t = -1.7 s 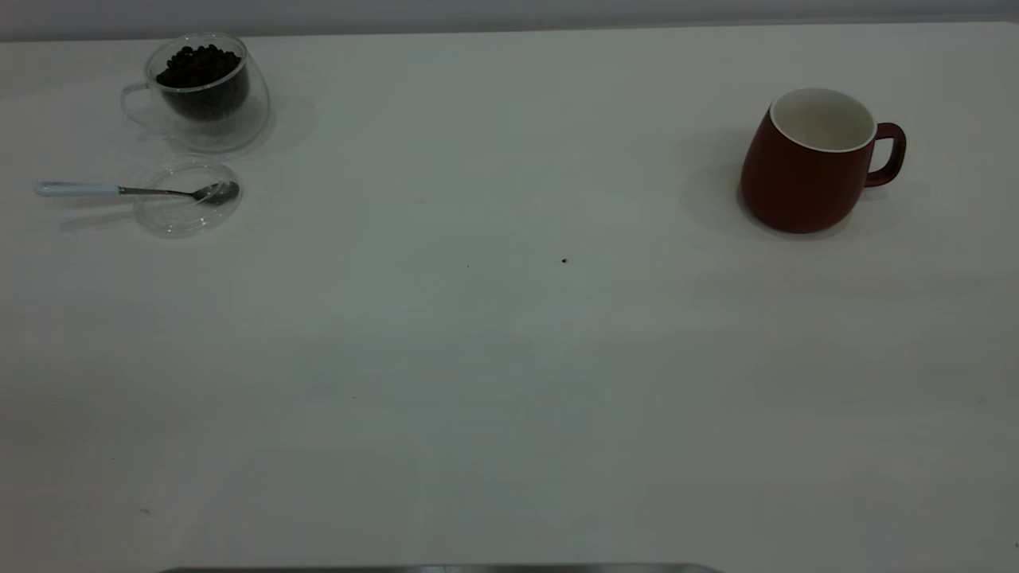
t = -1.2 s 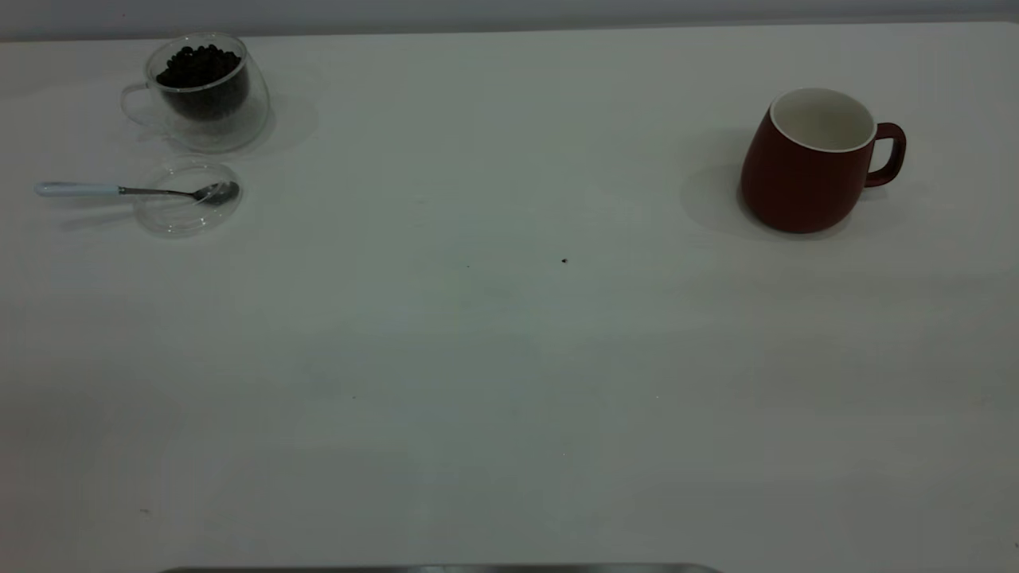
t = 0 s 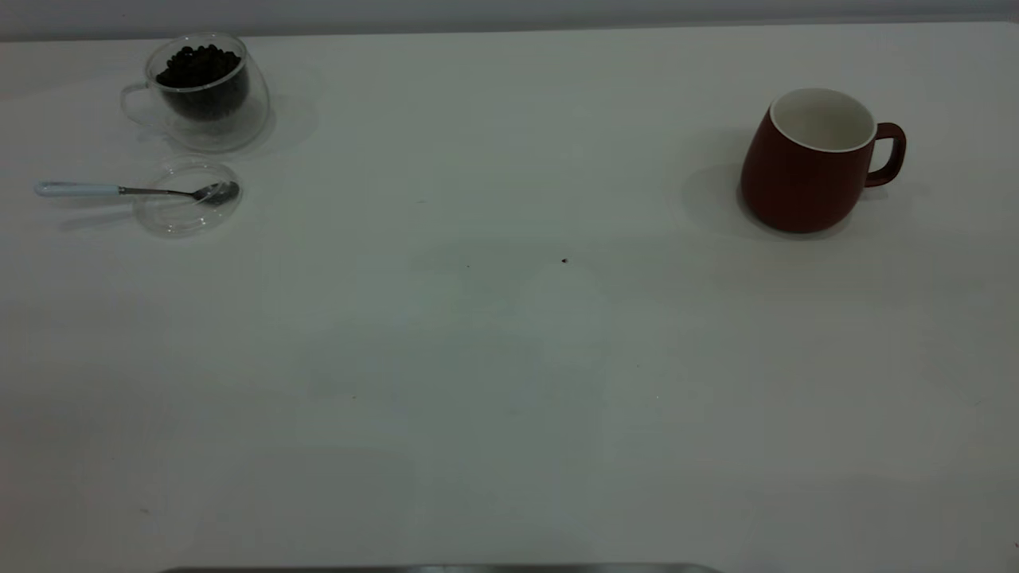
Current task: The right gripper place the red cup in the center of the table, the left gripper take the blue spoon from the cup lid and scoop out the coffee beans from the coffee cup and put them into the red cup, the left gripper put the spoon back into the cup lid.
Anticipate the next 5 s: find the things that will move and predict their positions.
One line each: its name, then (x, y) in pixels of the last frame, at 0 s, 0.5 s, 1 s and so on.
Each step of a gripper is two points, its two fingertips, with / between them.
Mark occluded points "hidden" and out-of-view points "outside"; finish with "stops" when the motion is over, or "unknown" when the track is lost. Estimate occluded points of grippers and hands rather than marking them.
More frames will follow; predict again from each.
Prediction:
red cup: (812, 159) (812, 159) (812, 159) (812, 159) (803, 159) (744, 161) (663, 166) (575, 174) stops
robot's right gripper: outside outside outside (928, 161)/(945, 115) (892, 160)/(905, 116) (844, 161)/(850, 116) (722, 177)/(726, 130) (600, 160)/(602, 109) (570, 101)/(575, 46) outside outside

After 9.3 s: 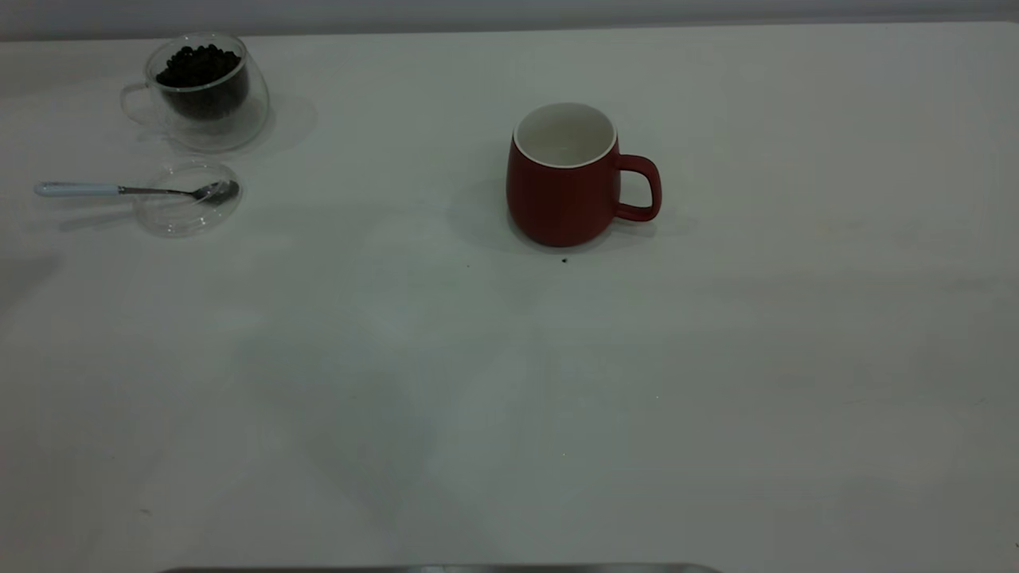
blue-handled spoon: (140, 191) (140, 191) (140, 191) (140, 191) (140, 191) (142, 187) (148, 179) (116, 151) (97, 51) (104, 3) (111, 18)
clear glass lid: (186, 199) (186, 199) (186, 199) (186, 199) (186, 199) (190, 197) (196, 196) (211, 193) stops
robot's left gripper: outside outside outside outside/(17, 173) (57, 216)/(69, 175) (73, 194)/(80, 159) (77, 178)/(78, 167) (46, 159)/(46, 149) outside outside (48, 3)/(53, 1)

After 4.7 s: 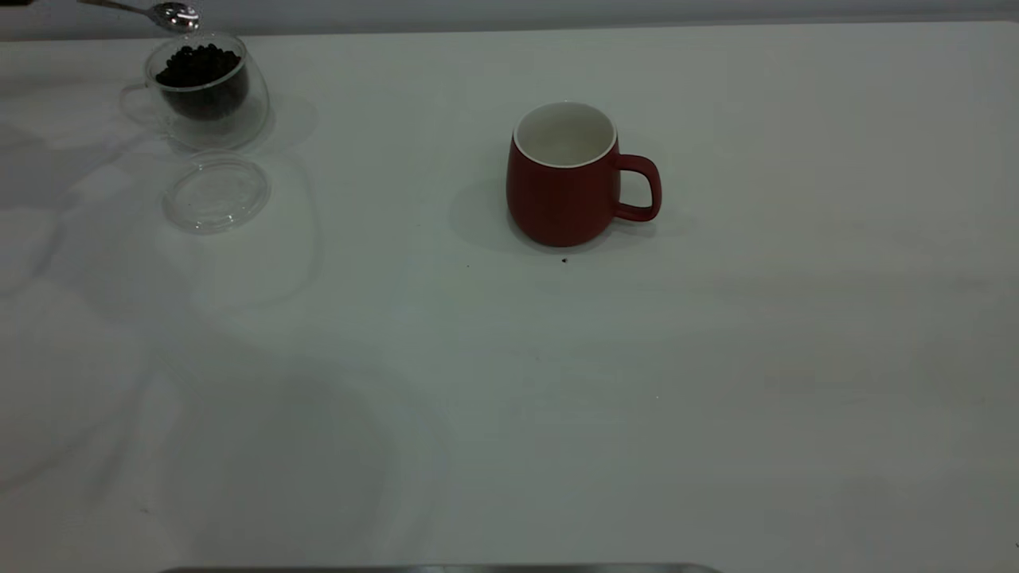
blue-handled spoon: (105, 3) (115, 26) (125, 49) (126, 57) (117, 46) (106, 35) (83, 32) (86, 34) (167, 37) (248, 41) (326, 45)
small portion of coffee beans: (199, 65) (199, 65) (199, 65) (197, 60) (192, 48) (186, 36) (166, 30) (170, 34) (250, 42) (330, 51) (408, 57)
robot's left gripper: outside (59, 30)/(64, 28) (71, 58)/(75, 52) (67, 60)/(71, 50) (61, 40)/(63, 28) (37, 38)/(38, 25) (2, 36)/(1, 23) (3, 39)/(2, 26) (82, 39)/(82, 26) (171, 37)/(172, 25) (257, 33)/(259, 21)

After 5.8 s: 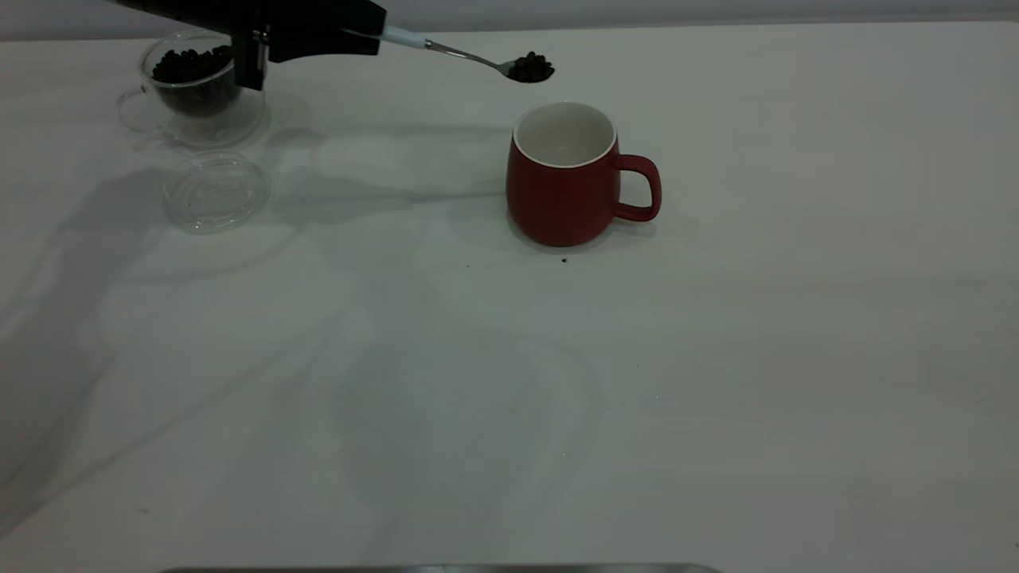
blue-handled spoon: (451, 51) (474, 62) (487, 68) (478, 58) (449, 23) (333, 14) (158, 79) (121, 150) (137, 178) (151, 187) (162, 194)
small portion of coffee beans: (532, 67) (554, 82) (566, 98) (565, 105) hidden hidden hidden hidden hidden hidden hidden
robot's left gripper: (370, 39)/(373, 26) (395, 49)/(398, 37) (408, 52)/(411, 44) (418, 52)/(419, 51) (379, 9)/outside outside (52, 77)/(52, 64) (28, 139)/(32, 128) (64, 184)/(67, 173) (93, 205)/(95, 194) (94, 202)/(96, 190)

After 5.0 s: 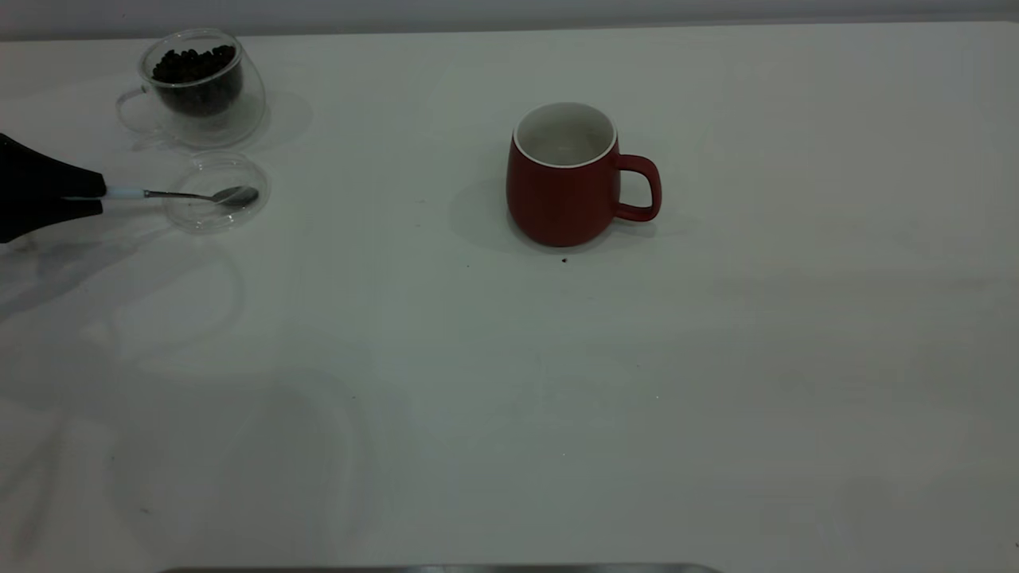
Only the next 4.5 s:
robot's left gripper: (94, 202)/(96, 189) (90, 217)/(98, 170) (35, 193)/(55, 150) outside outside outside outside outside outside outside

